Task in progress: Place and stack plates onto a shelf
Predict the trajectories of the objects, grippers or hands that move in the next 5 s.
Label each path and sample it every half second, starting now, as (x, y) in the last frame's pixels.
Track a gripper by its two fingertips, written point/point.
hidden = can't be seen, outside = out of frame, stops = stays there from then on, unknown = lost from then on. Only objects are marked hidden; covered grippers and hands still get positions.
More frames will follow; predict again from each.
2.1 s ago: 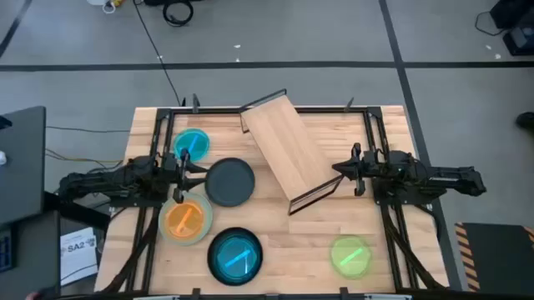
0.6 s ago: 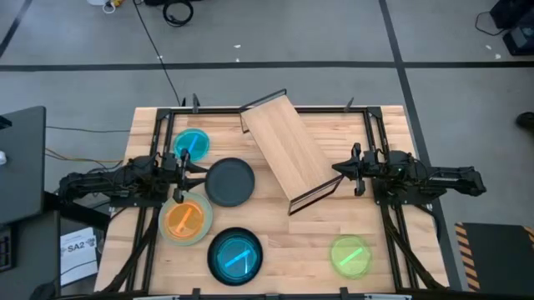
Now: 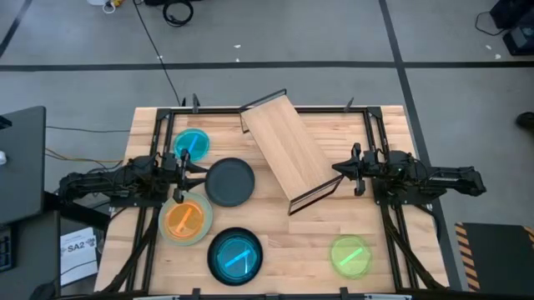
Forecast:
robot's right gripper: (332, 166)/(332, 166) (332, 167)/(332, 166) (332, 168)/(331, 162) (338, 165)/(335, 156) (348, 157)/(345, 148) (354, 159)/(350, 151) (342, 194)/(340, 189) (352, 219)/(353, 212) (351, 228)/(351, 219) (352, 233)/(353, 222) (356, 233)/(358, 224)

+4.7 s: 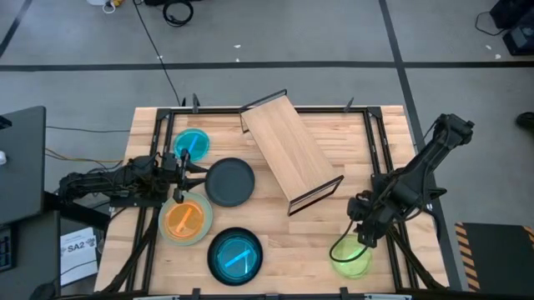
translucent green plate: (351, 257) (351, 257) (351, 257) (351, 257) (351, 257) (351, 257) (351, 259) (350, 263) (348, 270) (341, 264) (328, 237)
robot's right gripper: (355, 232)/(357, 222) (354, 236)/(355, 227) (352, 240)/(352, 232) (352, 239)/(353, 231) (354, 240)/(354, 233) (355, 240)/(356, 235) (355, 241)/(355, 239) (356, 242)/(356, 242) (356, 251)/(356, 251) (342, 252)/(342, 252) (331, 235)/(331, 234)

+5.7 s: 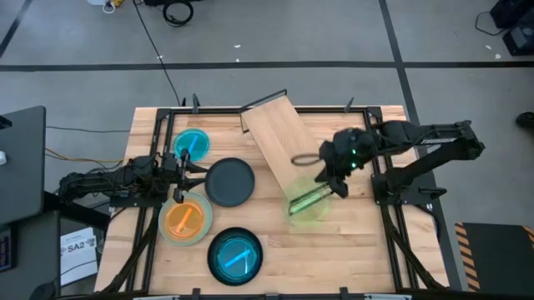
translucent green plate: (308, 201) (307, 184) (306, 167) (306, 164) (307, 167) (304, 168) stops
robot's left gripper: (209, 171)/(208, 180) (209, 171)/(208, 180) (209, 171)/(208, 180) (209, 171)/(208, 180) (209, 171)/(208, 180) (209, 171)/(208, 180) (209, 171)/(208, 180) (209, 171)/(208, 180) (207, 168)/(205, 177) (205, 155)/(205, 163) (204, 149)/(208, 154)
robot's right gripper: (315, 180)/(316, 179) (312, 146)/(312, 146) (319, 147)/(319, 147) (319, 151)/(319, 151) (319, 154)/(320, 153) (315, 151)/(316, 150) (312, 151)/(315, 148) (313, 149)/(316, 145) (317, 146)/(320, 141) (323, 152)/(325, 146) (318, 158)/(320, 152)

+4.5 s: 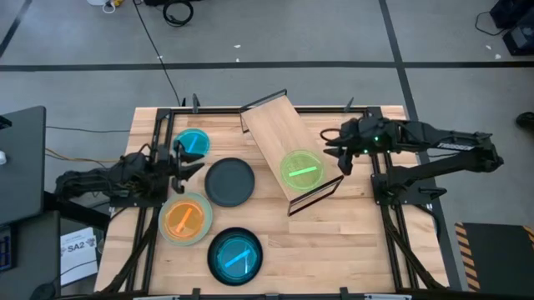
robot's left gripper: (205, 155)/(205, 163) (204, 149)/(208, 154) (202, 147)/(208, 151) (199, 148)/(205, 152) (202, 150)/(207, 153) (204, 149)/(209, 153) (205, 149)/(210, 153) (204, 149)/(210, 153) (206, 150)/(209, 152) (206, 150)/(206, 150) (207, 143)/(207, 143)

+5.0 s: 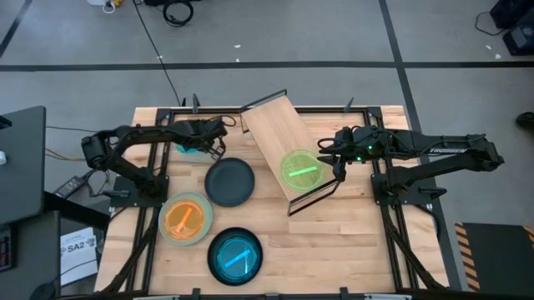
translucent blue plate: (191, 137) (199, 122) (220, 117) (240, 127) (262, 148) (270, 162) stops
robot's left gripper: (207, 143)/(207, 143) (215, 129)/(215, 129) (229, 127)/(229, 127) (244, 144)/(244, 145) (261, 169)/(261, 169) (259, 184)/(259, 184) (259, 187)/(258, 188) (257, 187)/(257, 188) (257, 187)/(256, 187) (257, 186)/(256, 187) (259, 183)/(257, 189)
robot's right gripper: (317, 158)/(319, 153) (317, 158)/(319, 153) (317, 158)/(319, 153) (317, 158)/(319, 153) (317, 158)/(319, 153) (311, 150)/(313, 147) (301, 147)/(302, 147) (290, 154)/(291, 154) (287, 162)/(288, 163) stops

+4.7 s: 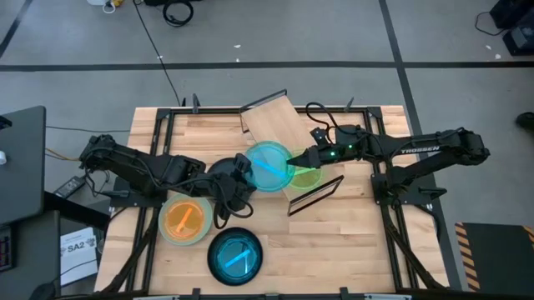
translucent blue plate: (270, 167) (275, 162) (280, 157) (292, 160) (301, 168) (300, 168) (301, 169) (301, 169) stops
robot's left gripper: (257, 186)/(256, 187) (263, 182)/(260, 190) (267, 181)/(263, 191) (266, 180)/(264, 192) (266, 180)/(264, 192) (266, 180)/(264, 192) (266, 180)/(264, 192) (266, 180)/(264, 192) (266, 180)/(264, 192) (266, 180)/(264, 192) (256, 181)/(255, 192)
robot's right gripper: (287, 163)/(287, 163) (287, 163)/(287, 163) (293, 150)/(293, 150) (313, 155)/(313, 155) (316, 161)/(316, 160) (316, 160)/(317, 160) (316, 161)/(317, 160) (315, 158)/(318, 157) stops

